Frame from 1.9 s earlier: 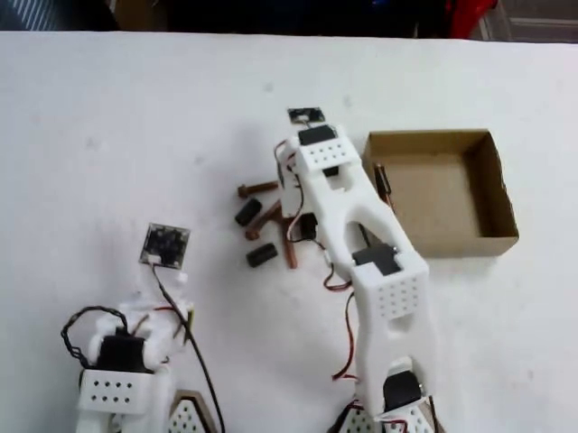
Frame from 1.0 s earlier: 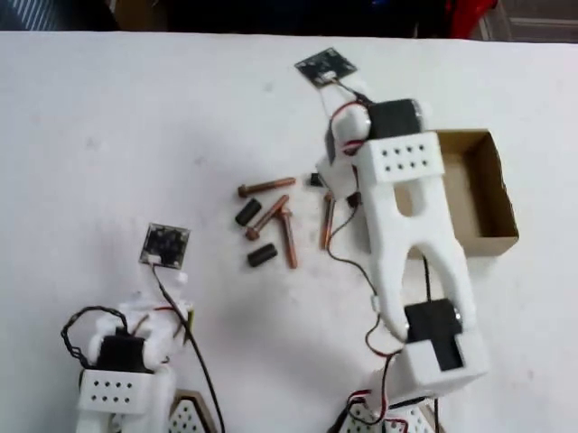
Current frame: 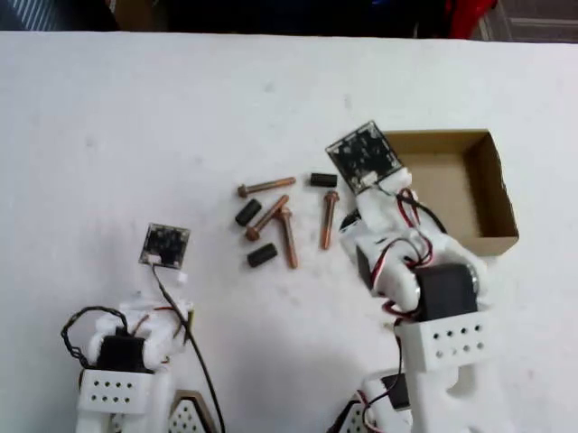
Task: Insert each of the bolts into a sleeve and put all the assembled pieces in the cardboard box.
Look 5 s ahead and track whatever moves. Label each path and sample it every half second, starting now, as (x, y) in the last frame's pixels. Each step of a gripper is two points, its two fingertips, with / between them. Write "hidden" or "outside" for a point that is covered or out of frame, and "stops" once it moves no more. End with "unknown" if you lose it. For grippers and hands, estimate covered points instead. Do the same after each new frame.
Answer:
black sleeve: hidden hidden (348, 217) (357, 216) (359, 225) (359, 228) (361, 232) (371, 231) stops
left gripper: (166, 287)/(174, 289) (168, 286)/(176, 288) (169, 286)/(177, 288) (168, 286)/(176, 287) (163, 282)/(172, 284) (167, 264)/(178, 267) (211, 239)/(229, 244) (257, 224)/(293, 232) (269, 220)/(309, 220) (271, 219)/(311, 213) (273, 222)/(312, 216)
right gripper: (353, 215)/(369, 207) (344, 214)/(361, 209) (339, 213)/(356, 209) (347, 211)/(365, 207) (348, 219)/(368, 216) (348, 223)/(368, 219) (350, 226)/(370, 222) (361, 224)/(381, 221) stops

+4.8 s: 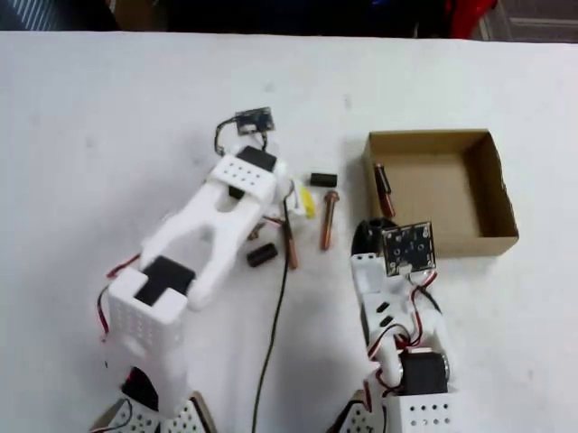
black sleeve: (374, 231) (374, 231) (374, 231) (373, 232) (371, 234) (363, 235) (321, 237) (292, 228) (286, 222) stops
copper bolt: (288, 237) (288, 237) (278, 239) (275, 236) (272, 230) (264, 209) (232, 188) (219, 165) (231, 158) (254, 163) (277, 168)
left gripper: (272, 221)/(312, 213) (275, 224)/(312, 220) (269, 226)/(286, 224) (268, 223)/(280, 223) (268, 215)/(280, 217) (263, 192)/(275, 196) (230, 170)/(242, 174) (215, 156)/(228, 160) (225, 155)/(240, 160) (247, 162)/(263, 166) (269, 168)/(286, 172)
right gripper: (363, 224)/(384, 221) (363, 224)/(384, 221) (363, 224)/(384, 221) (363, 225)/(383, 222) (360, 227)/(380, 224) (352, 228)/(372, 224) (309, 232)/(328, 224) (280, 224)/(299, 214) (275, 218)/(293, 208) stops

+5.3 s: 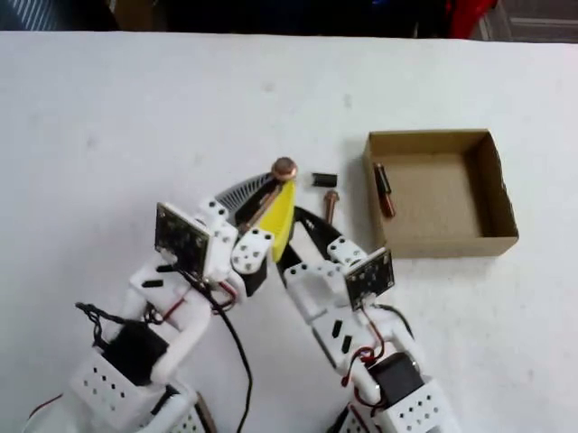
black sleeve: (286, 223) hidden (284, 224) (286, 224) (286, 226) (293, 225) (301, 224) (310, 223) (320, 232) (352, 235) (400, 211)
copper bolt: (284, 175) (285, 182) (282, 202) (284, 210) (286, 218) (293, 219) (301, 217) (310, 216) (320, 224) (352, 229) (400, 212)
left gripper: (275, 176)/(293, 180) (277, 182)/(294, 188) (274, 202)/(291, 207) (274, 206)/(300, 215) (272, 204)/(307, 218) (246, 212)/(275, 224) (214, 224)/(233, 230) (182, 236)/(192, 237) (162, 239)/(169, 238) (151, 239)/(159, 238) (152, 238)/(160, 237)
right gripper: (275, 218)/(293, 208) (275, 218)/(293, 208) (274, 221)/(292, 211) (274, 220)/(293, 210) (274, 221)/(294, 212) (281, 220)/(301, 211) (290, 218)/(310, 209) (299, 215)/(319, 207) (309, 224)/(329, 216) (341, 224)/(363, 217) (388, 200)/(410, 196)

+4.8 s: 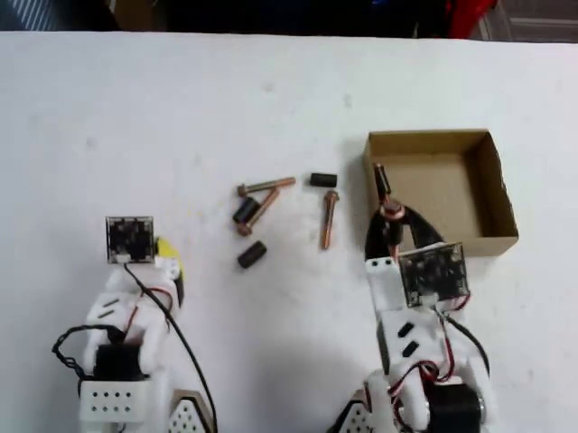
black sleeve: (392, 229) (411, 185) hidden (410, 176) (404, 179) (391, 172) hidden hidden hidden (392, 174) (392, 174)
copper bolt: (392, 226) (413, 189) (419, 192) (410, 183) (405, 184) (393, 182) hidden hidden hidden (394, 184) (394, 184)
left gripper: (152, 238)/(160, 237) (152, 238)/(160, 237) (152, 238)/(160, 237) (152, 238)/(160, 237) (152, 238)/(160, 237) (152, 238)/(160, 237) (152, 238)/(160, 237) (152, 238)/(160, 237) (133, 241)/(141, 239) (114, 244)/(122, 241) (114, 244)/(122, 241)
right gripper: (379, 213)/(403, 208) (400, 180)/(421, 178) (410, 173)/(428, 172) (402, 174)/(420, 173) (399, 174)/(422, 172) (394, 166)/(419, 163) (362, 175)/(384, 168) (331, 183)/(350, 173) (298, 215)/(309, 199) (266, 247)/(268, 226) (254, 262)/(252, 239)

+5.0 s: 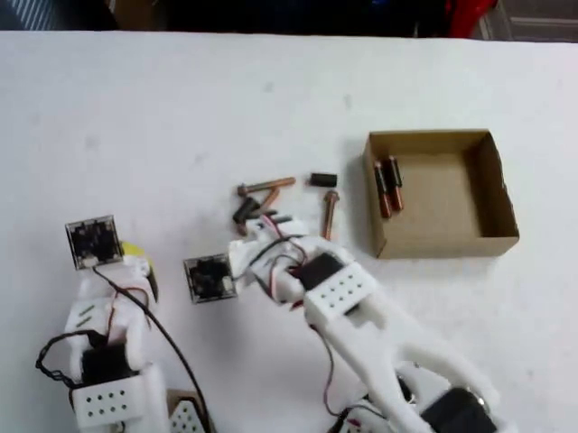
left gripper: (114, 244)/(122, 241) (114, 244)/(122, 241) (114, 244)/(122, 241) (118, 242)/(126, 240) (126, 240)/(134, 239) (137, 240)/(145, 239) stops
right gripper: (254, 262)/(252, 239) (252, 266)/(247, 243) (255, 263)/(248, 246) (265, 260)/(266, 244) (277, 256)/(286, 242) (292, 258)/(304, 246) (293, 271)/(305, 259) (292, 278)/(303, 265) stops

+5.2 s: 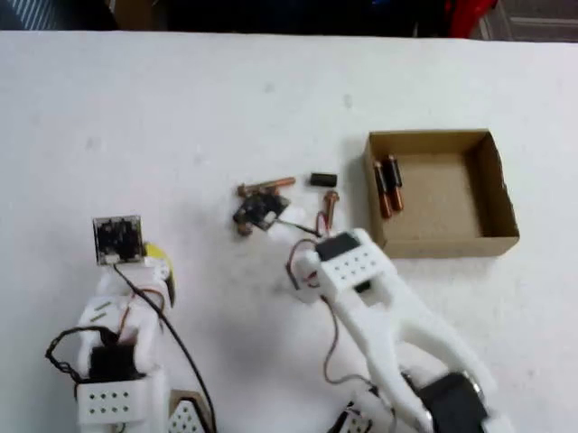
black sleeve: hidden hidden (309, 252) (321, 250) (326, 247) (330, 239) (333, 231) (336, 222) stops
left gripper: (138, 243)/(146, 242) (145, 249)/(153, 249) (153, 253)/(161, 254) (154, 254)/(163, 255) (159, 257)/(167, 258) (179, 245)/(189, 251) (203, 229)/(216, 242) (227, 213)/(243, 232) (237, 204)/(254, 227) (244, 196)/(261, 223) (250, 188)/(268, 219)
right gripper: (290, 277)/(300, 263) (299, 265)/(312, 254) (301, 257)/(316, 245) (313, 252)/(329, 241) (318, 251)/(335, 242) (320, 242)/(339, 234) (322, 232)/(342, 224) (325, 221)/(345, 214) stops

